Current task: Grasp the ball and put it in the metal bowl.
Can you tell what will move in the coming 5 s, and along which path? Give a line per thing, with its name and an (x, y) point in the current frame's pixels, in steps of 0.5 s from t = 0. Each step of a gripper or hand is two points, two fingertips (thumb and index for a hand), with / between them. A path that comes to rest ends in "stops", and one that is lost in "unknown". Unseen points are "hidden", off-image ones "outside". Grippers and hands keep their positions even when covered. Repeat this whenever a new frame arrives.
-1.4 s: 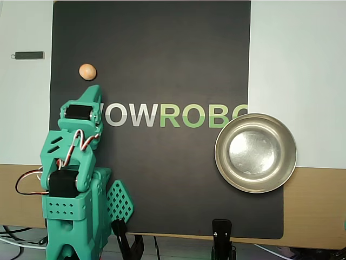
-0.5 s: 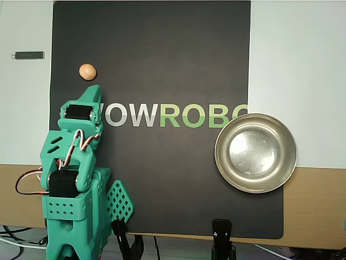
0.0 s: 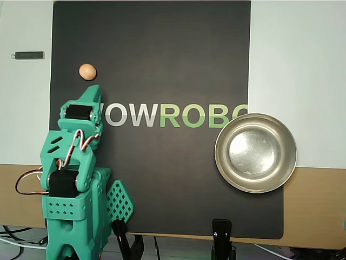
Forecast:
teal gripper: (96, 86)/(96, 89) (96, 86)/(96, 89) (96, 86)/(96, 89) (96, 86)/(96, 89) (95, 86)/(95, 89) (95, 86)/(95, 89) (95, 86)/(95, 89) (94, 87)/(94, 90) (91, 80)/(91, 83) (84, 76)/(84, 79) (81, 75)/(81, 78)

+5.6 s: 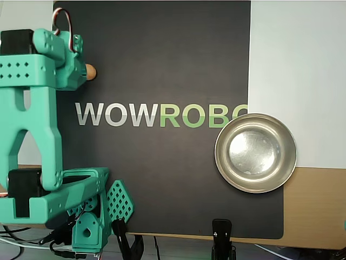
teal gripper: (80, 73)/(80, 76) (79, 73)/(79, 76) (80, 70)/(80, 73) (79, 69)/(79, 72) (77, 68)/(77, 71) (78, 65)/(78, 69) (79, 68)/(79, 71) stops

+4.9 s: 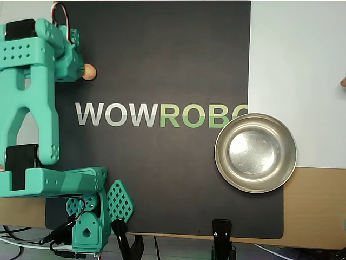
teal gripper: (79, 68)/(79, 71) (81, 64)/(80, 71) (82, 66)/(81, 73) (84, 69)/(83, 77) (84, 64)/(83, 75) (84, 64)/(84, 77) (85, 64)/(84, 77) (84, 63)/(84, 75) (84, 63)/(84, 75) (83, 65)/(83, 80) (85, 65)/(84, 80)
human hand: (345, 87)/(341, 83) outside outside outside outside outside outside (345, 91)/(342, 89) (345, 92)/(342, 89) (345, 96)/(341, 94) (345, 95)/(342, 93)

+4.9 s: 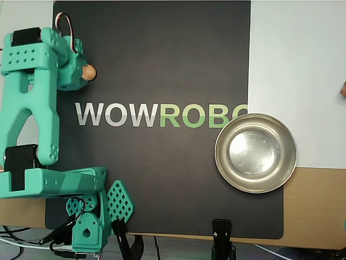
human hand: (345, 95)/(342, 93) (345, 93)/(342, 90) (345, 94)/(339, 92) (345, 96)/(337, 94) (345, 97)/(335, 95) (345, 97)/(336, 95) (345, 97)/(337, 95) (345, 96)/(341, 93) (345, 94)/(344, 92) outside outside

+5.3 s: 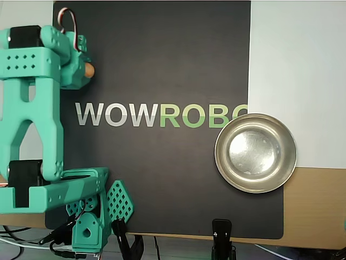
orange ball: (86, 70) (103, 70) (121, 74) (139, 77) (149, 79) hidden hidden hidden hidden hidden hidden
teal gripper: (88, 62)/(86, 78) (105, 62)/(102, 79) (124, 66)/(118, 81) (143, 70)/(135, 84) (156, 71)/(147, 85) (166, 73)/(156, 86) (183, 82)/(172, 95) (206, 99)/(193, 109) (228, 120)/(214, 128) (245, 134)/(230, 141) (259, 141)/(243, 147)

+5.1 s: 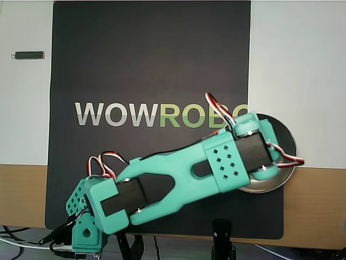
teal gripper: (262, 142)/(246, 148) (269, 150)/(252, 154) (269, 151)/(252, 156) (270, 150)/(252, 155) (272, 150)/(252, 155) (273, 149)/(253, 155) (275, 145)/(255, 151) (259, 128)/(240, 135) (206, 100)/(192, 113) (153, 72)/(143, 90) (121, 57)/(115, 77)

